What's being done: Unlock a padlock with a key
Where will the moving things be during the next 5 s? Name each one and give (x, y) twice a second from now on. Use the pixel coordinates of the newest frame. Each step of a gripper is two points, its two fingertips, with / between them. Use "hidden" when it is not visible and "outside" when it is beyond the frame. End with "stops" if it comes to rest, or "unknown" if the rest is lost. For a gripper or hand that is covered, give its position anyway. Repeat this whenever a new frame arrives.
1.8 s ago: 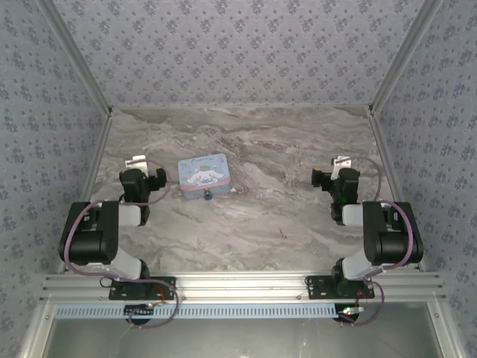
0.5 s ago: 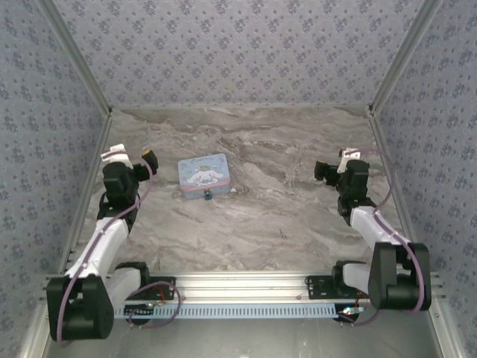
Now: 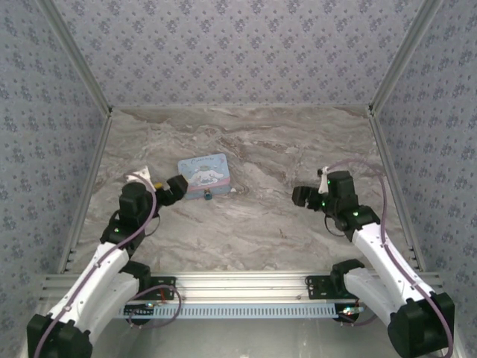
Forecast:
small metal key: (282, 233) (282, 233) hidden hidden hidden hidden hidden hidden (258, 175) (253, 178) (249, 181)
robot's left gripper: (159, 183)/(180, 175) (182, 196)/(203, 190) (184, 196)/(205, 190) (183, 195)/(204, 189) (183, 193)/(204, 187) (182, 193)/(204, 187) (181, 193)/(203, 187) (194, 185)/(213, 185) (232, 184)/(241, 197) (245, 182)/(253, 197) (247, 179)/(251, 186)
robot's right gripper: (296, 192)/(316, 194) (284, 232)/(300, 235) (282, 234)/(293, 236) (281, 233)/(290, 235) (282, 235)/(288, 236) (283, 235)/(286, 236) (281, 233)/(281, 233) (277, 215)/(277, 215) (265, 174)/(266, 174) (256, 176)/(256, 176) (251, 179)/(251, 179)

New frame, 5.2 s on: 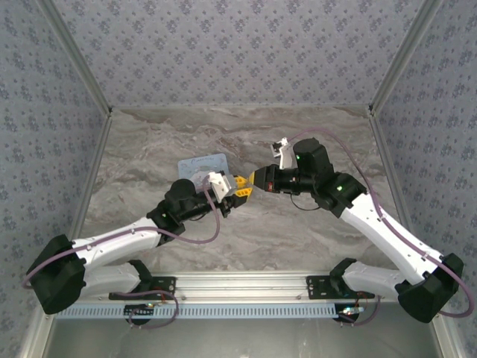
small metal key: (248, 181) (248, 182) (250, 189) (248, 194) (247, 197) (246, 197) (250, 192) (256, 172) (259, 157) (250, 157) (245, 153)
robot's left gripper: (248, 180)/(251, 185) (248, 183)/(248, 183) (248, 189)/(248, 189) (244, 195)/(244, 195) (243, 198)/(243, 198) (243, 197)/(243, 197) (238, 189)/(241, 203) (215, 165)/(230, 180) (227, 148)/(233, 147) (235, 144)/(237, 142) (239, 145)/(240, 144)
robot's right gripper: (251, 179)/(251, 179) (251, 179)/(251, 179) (265, 182)/(274, 177) (262, 210)/(265, 193) (250, 205)/(250, 196) (247, 200)/(247, 196) (251, 194)/(251, 193) (261, 173)/(261, 172) (260, 159)/(261, 159) (253, 160)/(253, 160) (248, 155)/(248, 155)

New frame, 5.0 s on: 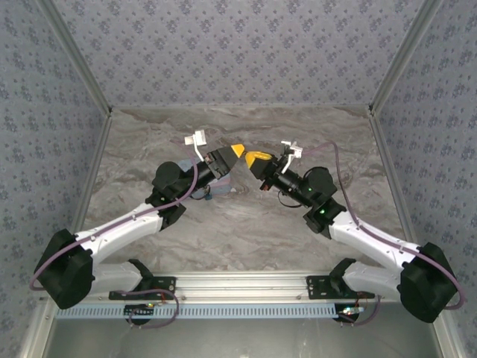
small metal key: (245, 153) (245, 155) (245, 159) (244, 164) (244, 167) (245, 167) (246, 168) (247, 169) (247, 171) (247, 176) (250, 179)
robot's left gripper: (239, 145)/(240, 144) (240, 144)/(240, 144) (238, 152)/(238, 152) (241, 161)/(241, 161) (241, 162)/(241, 162) (241, 162)/(241, 162) (243, 160)/(243, 160) (243, 162)/(244, 162) (213, 158)/(229, 165) (157, 177)/(179, 165) (171, 171)/(191, 163)
robot's right gripper: (248, 155)/(248, 155) (247, 154)/(247, 154) (258, 160)/(264, 155) (248, 167)/(251, 160) (244, 171)/(247, 164) (244, 172)/(246, 166) (244, 172)/(245, 169) (248, 171)/(248, 171) (250, 173)/(250, 173) (250, 178)/(250, 178) (252, 180)/(253, 180)

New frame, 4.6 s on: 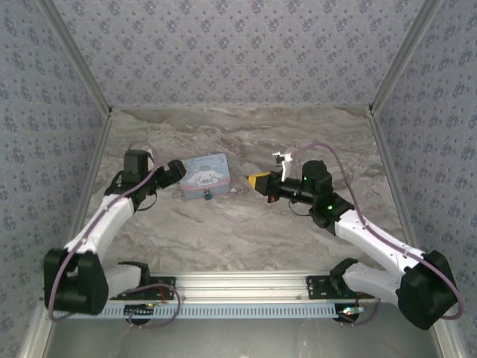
small metal key: (247, 177) (250, 179) (253, 181) (248, 181) (243, 182) (238, 182) stops
light blue cartoon tin box: (204, 176) (208, 177) (212, 177) (217, 179) (222, 180) (227, 182) (228, 181) stops
small teal padlock: (208, 195) (210, 196) (212, 197) (215, 198) (217, 199) (220, 200) (220, 198) (220, 197) (220, 196) hidden hidden
robot's left gripper: (159, 178)/(180, 167) (173, 169)/(192, 161) (190, 165)/(203, 162) (206, 164)/(222, 165) (187, 170)/(206, 172) (205, 200)/(222, 201) (212, 200)/(228, 202) (216, 198)/(230, 202) (218, 194)/(229, 198) (220, 195)/(227, 197) (221, 194)/(226, 195)
robot's right gripper: (250, 179)/(250, 178) (253, 180)/(253, 180) (256, 183)/(256, 183) (258, 189)/(259, 189) (250, 190)/(250, 190) (241, 184)/(241, 184) stops

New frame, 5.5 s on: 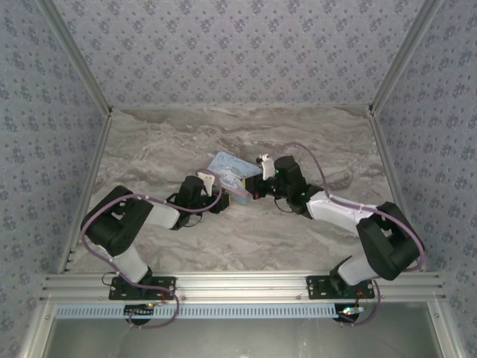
small metal key: (241, 181) (255, 202) (258, 205) (259, 206) (257, 202) (255, 199) (254, 198) (255, 197) (255, 196) stops
light blue cartoon tin box: (234, 177) (241, 177) (243, 177) (244, 177) (244, 177) (244, 177) (244, 177) (244, 177) (243, 176) stops
small teal padlock: (224, 193) (236, 190) (240, 189) (242, 188) (242, 187) stops
robot's left gripper: (225, 195)/(229, 195) (237, 193)/(241, 193) (244, 194)/(247, 193) (245, 192)/(248, 190) stops
robot's right gripper: (244, 181)/(244, 181) (257, 205)/(258, 205) (262, 210)/(263, 210) (260, 209)/(261, 209) (259, 204)/(259, 204) (257, 200)/(258, 200) (257, 200)/(258, 199) (258, 199)/(258, 199) (257, 198)/(257, 198) stops

